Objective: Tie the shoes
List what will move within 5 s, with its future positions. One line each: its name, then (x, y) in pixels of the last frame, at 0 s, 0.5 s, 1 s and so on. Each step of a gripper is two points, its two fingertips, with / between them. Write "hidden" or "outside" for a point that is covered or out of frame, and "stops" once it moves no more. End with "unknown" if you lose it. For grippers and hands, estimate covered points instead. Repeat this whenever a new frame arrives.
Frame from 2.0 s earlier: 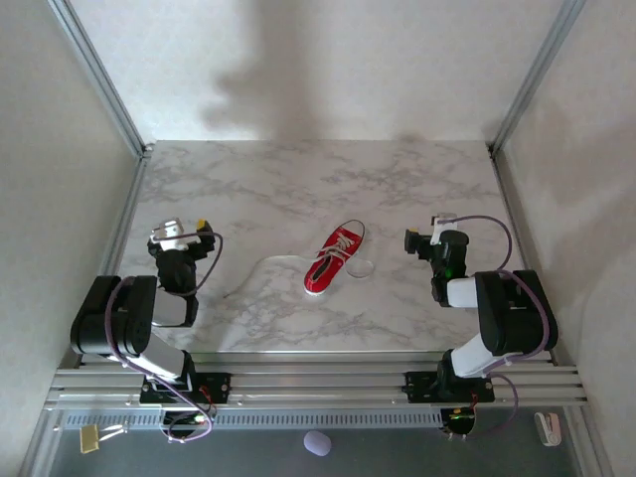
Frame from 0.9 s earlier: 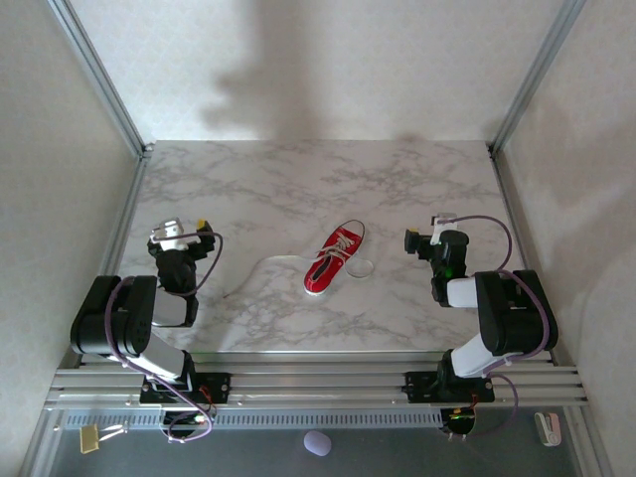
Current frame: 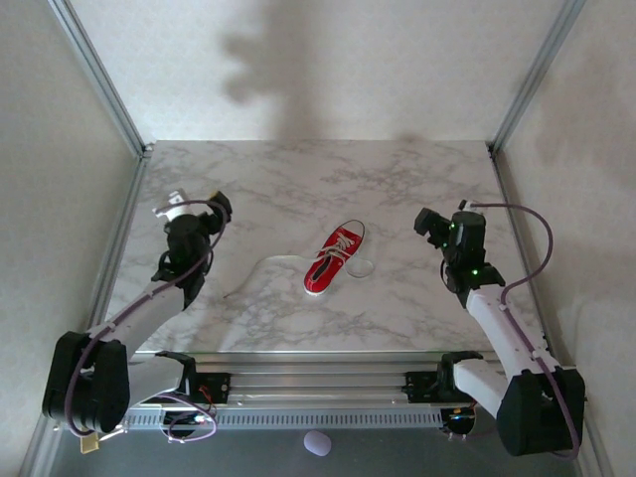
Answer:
robot's left gripper: (185, 211)/(215, 194) (226, 247)/(256, 238) (225, 263)/(250, 255) (289, 235)/(308, 237) (311, 248)/(325, 251) (318, 249)/(326, 250) (320, 241)/(320, 241) (290, 226)/(290, 226) (286, 235)/(288, 235) (223, 253)/(246, 246) (225, 283)/(249, 277)
robot's right gripper: (427, 214)/(457, 230) (380, 252)/(402, 257) (371, 261)/(390, 260) (363, 254)/(380, 256) (367, 258)/(384, 259) (368, 258)/(385, 260) (368, 259)/(385, 260) (370, 259)/(387, 261) (369, 261)/(385, 262) (341, 250)/(357, 248) (340, 247)/(356, 244)

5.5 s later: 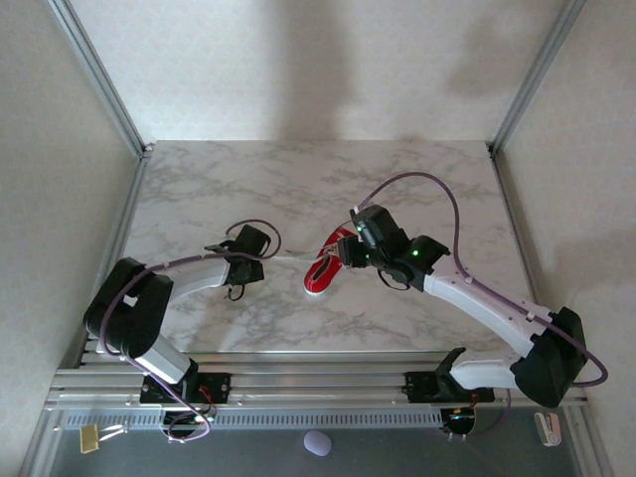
white shoelace: (323, 252) (325, 251) (329, 249) (335, 247) (339, 246) (337, 247) (337, 248) (338, 249) (339, 250) stops
robot's left gripper: (241, 272)/(251, 270) (263, 251)/(263, 251) (290, 226)/(290, 226) (322, 212)/(322, 212) (327, 211)/(327, 211) (328, 212)/(328, 212) (327, 210)/(327, 210) (320, 216)/(332, 210) (293, 219)/(321, 218) (289, 212)/(322, 231) (289, 213)/(318, 228)
robot's right gripper: (344, 246)/(360, 243) (367, 242)/(383, 240) (373, 243)/(391, 244) (383, 245)/(404, 248) (346, 255)/(364, 252) (326, 244)/(342, 239) (324, 228)/(333, 225) (334, 228)/(334, 228) (349, 246)/(349, 246) (359, 248)/(359, 248) (375, 234)/(375, 234)

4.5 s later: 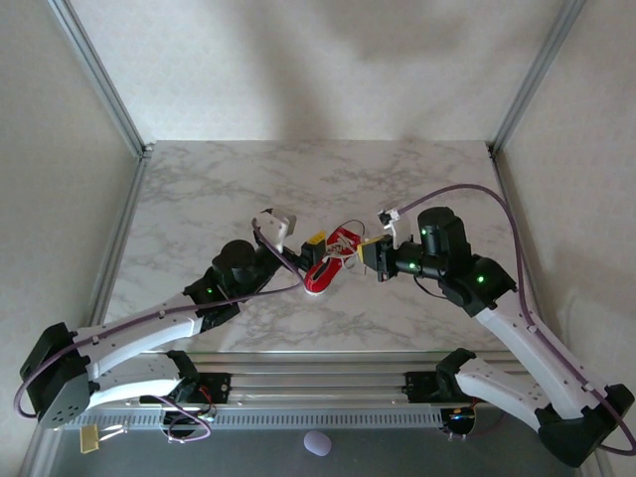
robot's left gripper: (289, 211)/(322, 231) (288, 214)/(318, 228) (288, 221)/(317, 234) (292, 228)/(321, 239) (327, 233)/(349, 246) (353, 229)/(373, 243) (364, 231)/(373, 237) (368, 230)/(369, 230) (354, 231)/(354, 231) (345, 234)/(346, 235) (346, 238)/(346, 238)
robot's right gripper: (359, 248)/(359, 248) (375, 233)/(375, 233) (377, 209)/(377, 209) (381, 209)/(381, 209) (383, 221)/(383, 221) (378, 223)/(378, 223) (375, 223)/(375, 223) (375, 223)/(376, 225) (379, 212)/(395, 218) (359, 238)/(367, 225) (352, 236)/(355, 222)

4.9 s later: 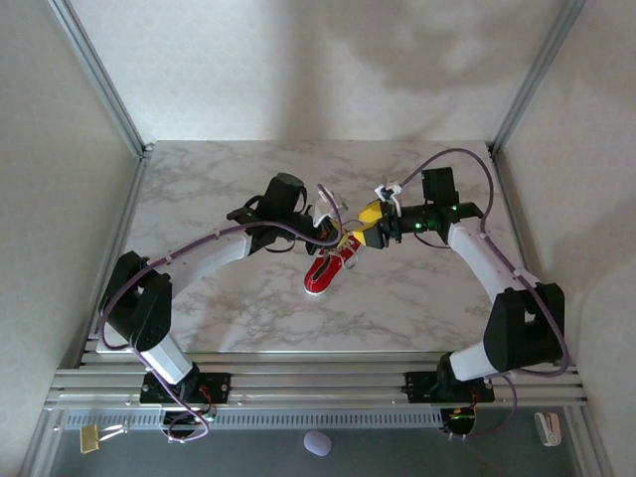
robot's left gripper: (346, 237)/(346, 237) (345, 235)/(345, 235) (337, 222)/(345, 235) (295, 208)/(315, 220) (288, 219)/(308, 229) (283, 225)/(304, 234) (283, 226)/(304, 234) (283, 226)/(303, 234) (283, 226)/(303, 234) (283, 226)/(303, 234) (293, 230)/(311, 234)
robot's right gripper: (354, 234)/(358, 219) (348, 239)/(349, 232) (350, 237)/(350, 237) (365, 232)/(365, 232) (371, 235)/(371, 235) (378, 251)/(378, 251) (374, 260)/(374, 260) (370, 260)/(370, 260) (361, 261)/(361, 261) (355, 264)/(355, 264) (347, 255)/(347, 255)

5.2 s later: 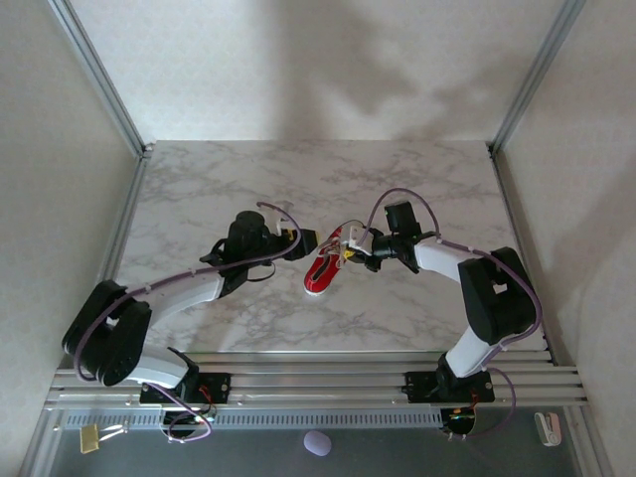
robot's left gripper: (305, 234)/(318, 235) (323, 242)/(329, 241) (332, 243)/(337, 241) (337, 245)/(337, 245) (334, 242)/(334, 242) stops
robot's right gripper: (344, 253)/(344, 253) (341, 250)/(341, 250) (341, 250)/(341, 250) (340, 251)/(340, 251) (344, 255)/(346, 243) (349, 253)/(353, 238) (336, 253)/(344, 234) (345, 242)/(358, 226) (339, 255)/(362, 230) (349, 240)/(378, 229) (350, 233)/(371, 232)

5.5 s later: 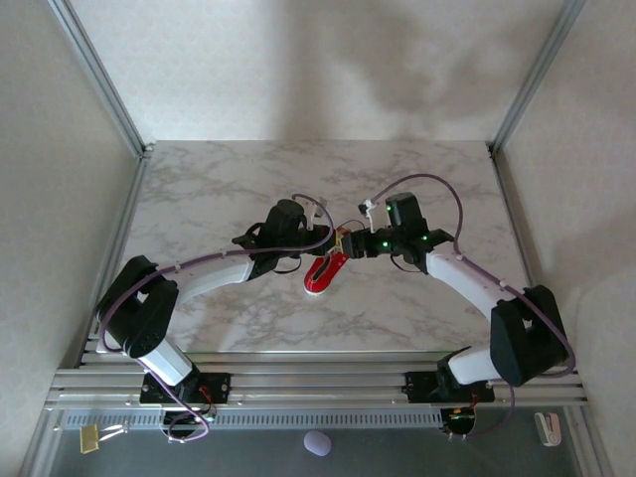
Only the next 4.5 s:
robot's right gripper: (342, 244)/(357, 239) (344, 245)/(349, 243) (347, 243)/(347, 243) (341, 247)/(353, 240) (344, 249)/(346, 248) (352, 245)/(352, 245) (352, 249)/(358, 246) (335, 248)/(351, 232) (334, 246)/(342, 236) (337, 236)/(337, 236)

